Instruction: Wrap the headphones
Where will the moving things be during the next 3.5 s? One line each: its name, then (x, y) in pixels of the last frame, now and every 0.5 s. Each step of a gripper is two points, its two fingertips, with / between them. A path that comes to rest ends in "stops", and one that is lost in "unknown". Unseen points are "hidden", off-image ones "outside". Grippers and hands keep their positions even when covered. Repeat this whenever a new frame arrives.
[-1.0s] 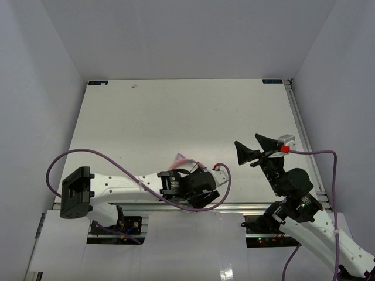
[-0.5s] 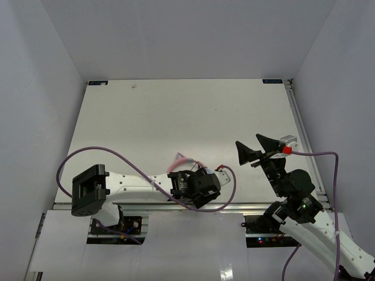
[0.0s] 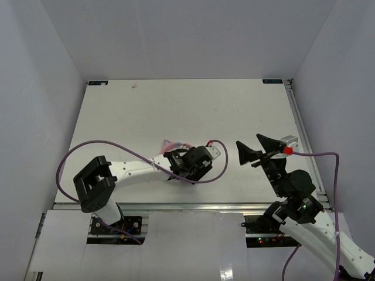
pink and blue cat-ear headphones: (179, 158) (168, 134) (152, 102) (135, 95) (138, 97) stops
robot's left gripper: (186, 165)/(195, 175) (177, 131)/(185, 138) (160, 98)/(169, 103) (141, 91)/(156, 96) (156, 89)/(174, 93) (162, 134)/(179, 139) (165, 141)/(180, 148) (165, 140)/(180, 149)
robot's right gripper: (237, 141)/(256, 134) (237, 141)/(256, 134) (237, 142)/(256, 135) (237, 143)/(255, 135) (220, 147)/(238, 139) (217, 146)/(235, 140) (211, 147)/(229, 142) (212, 145)/(229, 140)

